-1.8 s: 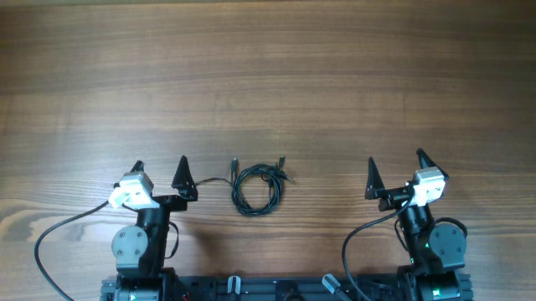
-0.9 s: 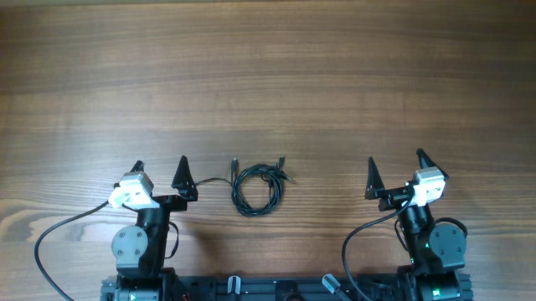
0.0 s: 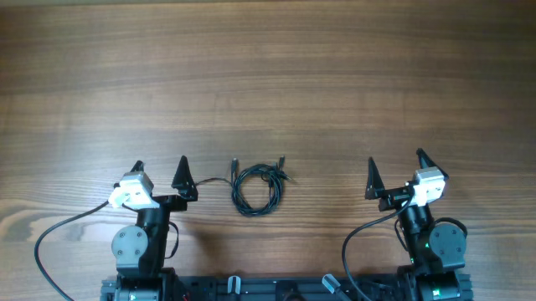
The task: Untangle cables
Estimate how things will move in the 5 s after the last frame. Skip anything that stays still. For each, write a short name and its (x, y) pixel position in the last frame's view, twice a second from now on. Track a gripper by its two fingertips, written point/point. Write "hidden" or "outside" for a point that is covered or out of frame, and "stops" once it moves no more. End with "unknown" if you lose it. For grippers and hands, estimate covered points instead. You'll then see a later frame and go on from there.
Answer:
black cable bundle: (255, 187) (255, 187) (255, 187) (255, 187) (255, 187) (255, 187) (255, 187) (255, 187) (255, 187) (263, 174) (272, 125)
robot's left gripper: (142, 161)/(183, 157) (143, 161)/(184, 157) (153, 169)/(193, 168) (155, 162)/(197, 160) (199, 145)/(237, 163) (217, 149)/(247, 173) (241, 146)/(255, 182) (245, 153)/(254, 190) (252, 158)/(258, 190) (257, 170)/(257, 170) (254, 116)/(254, 116)

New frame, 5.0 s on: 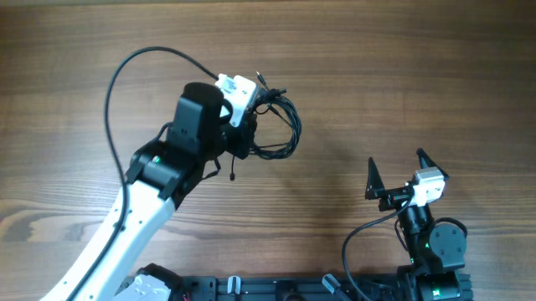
black cable bundle: (272, 125) (291, 136) (302, 141) (313, 163) (321, 154) (328, 144) (342, 155) (353, 166) (350, 156) (350, 140) (364, 146)
robot's left gripper: (254, 116)/(254, 116) (274, 125)/(274, 125) (290, 130)/(290, 130) (303, 147)/(303, 147) (289, 116)/(290, 117) (302, 127)/(302, 127) (314, 138)/(314, 139) (333, 158)/(334, 158) (312, 139)/(312, 139) (321, 128)/(321, 128) (338, 138)/(339, 139)
robot's right gripper: (371, 158)/(417, 150) (369, 157)/(404, 154) (350, 186)/(376, 158) (335, 199)/(354, 158) (332, 189)/(352, 156) (346, 183)/(381, 156) (336, 205)/(365, 161) (345, 187)/(382, 153) (347, 182)/(384, 149) (338, 200)/(371, 147) (346, 182)/(386, 135)

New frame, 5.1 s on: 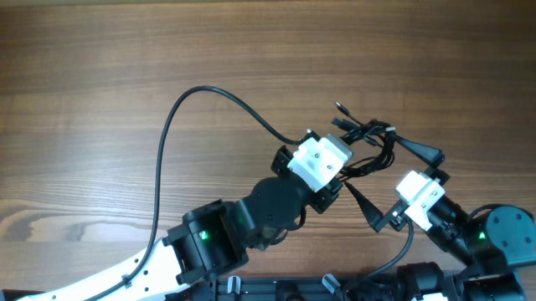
black cable bundle: (366, 146) (369, 151) (345, 135) (340, 133) (348, 146) (334, 148) (331, 148) (329, 148) (322, 154) (313, 161) (318, 178)
robot's left gripper: (344, 141)/(344, 141) (350, 144)/(350, 144) (297, 110)/(297, 110) (302, 114)/(303, 114) (321, 126)/(321, 126) (310, 121)/(311, 122) (329, 153)/(329, 154) (320, 151)/(320, 151) (297, 146)/(297, 146) (291, 147)/(291, 147) (294, 172)/(294, 172)
robot's right gripper: (347, 180)/(387, 134) (360, 165)/(361, 164) (360, 164)/(361, 164) (365, 157)/(410, 136) (352, 169)/(388, 146) (354, 166)/(387, 147) (357, 162)/(393, 145) (368, 161)/(410, 150) (349, 177)/(387, 147) (343, 187)/(376, 153) (348, 175)/(383, 140)

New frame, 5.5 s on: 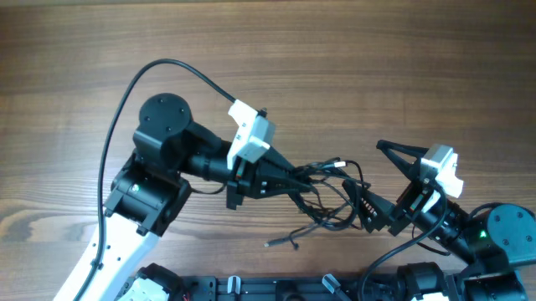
black cable bundle: (327, 197) (334, 195) (332, 178) (316, 155) (312, 152) (312, 161) (314, 163) (321, 162) (327, 160) (334, 159) (339, 168)
robot's left gripper: (309, 184)/(309, 184) (317, 190)/(317, 191) (313, 178)/(313, 178) (298, 155)/(298, 155) (300, 149)/(300, 149) (303, 155)/(303, 155) (303, 155)/(303, 155) (323, 160)/(323, 160) (332, 161)/(332, 162) (321, 146)/(321, 146) (327, 156)/(327, 157)
robot's right gripper: (345, 181)/(378, 144) (357, 164)/(396, 142) (385, 153)/(431, 151) (400, 155)/(448, 163) (353, 170)/(390, 148) (352, 172)/(387, 150) (348, 175)/(378, 148) (350, 176)/(367, 156) (350, 176)/(366, 156) (352, 171)/(370, 156) (351, 171)/(369, 155)

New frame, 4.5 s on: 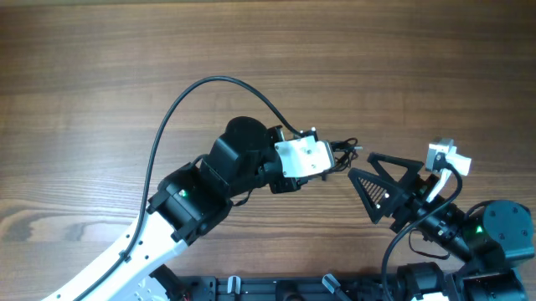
black cable bundle: (334, 159) (339, 168) (344, 171) (346, 164) (348, 199) (336, 180) (343, 167) (350, 166) (353, 170) (356, 173) (354, 177)
robot's left gripper: (321, 146)/(321, 146) (327, 156)/(327, 157) (346, 162)/(346, 165) (331, 141)/(331, 141) (351, 188)/(351, 189) (322, 164)/(322, 164) (325, 160)/(325, 160) (343, 166)/(343, 166) (347, 145)/(358, 205) (284, 118)/(323, 146) (277, 122)/(311, 152)
robot's right gripper: (352, 171)/(370, 156) (351, 171)/(369, 155) (353, 170)/(366, 157) (355, 162)/(372, 157) (362, 153)/(385, 146) (369, 151)/(398, 152) (356, 165)/(388, 154) (350, 175)/(385, 158) (369, 164)/(370, 164) (373, 161)/(374, 161) (364, 164)/(364, 164)

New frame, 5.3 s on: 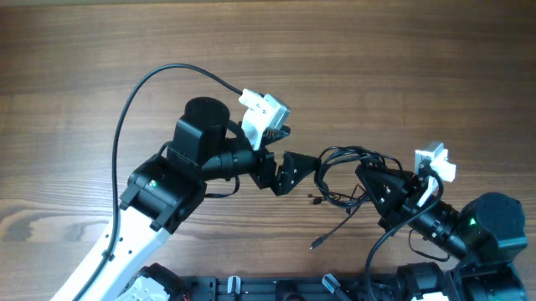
black cable bundle: (350, 180) (352, 188) (344, 171) (337, 155) (358, 162) (367, 173) (361, 178) (354, 181) (348, 174) (342, 161) (338, 154)
robot's left gripper: (290, 131)/(319, 161) (311, 147)/(329, 184) (336, 168)/(336, 169) (324, 142)/(324, 142) (363, 157)/(363, 157) (338, 145)/(345, 153) (343, 162)/(362, 195) (337, 151)/(359, 183) (351, 166)/(351, 166) (331, 137)/(331, 137) (343, 171)/(343, 172)
robot's right gripper: (359, 168)/(359, 168) (358, 167)/(359, 167) (355, 170)/(361, 165) (359, 166)/(392, 161) (356, 168)/(367, 162) (361, 166)/(361, 165) (361, 164)/(362, 164) (361, 164)/(362, 163) (360, 163)/(362, 162) (367, 150)/(393, 153) (369, 149)/(393, 153)

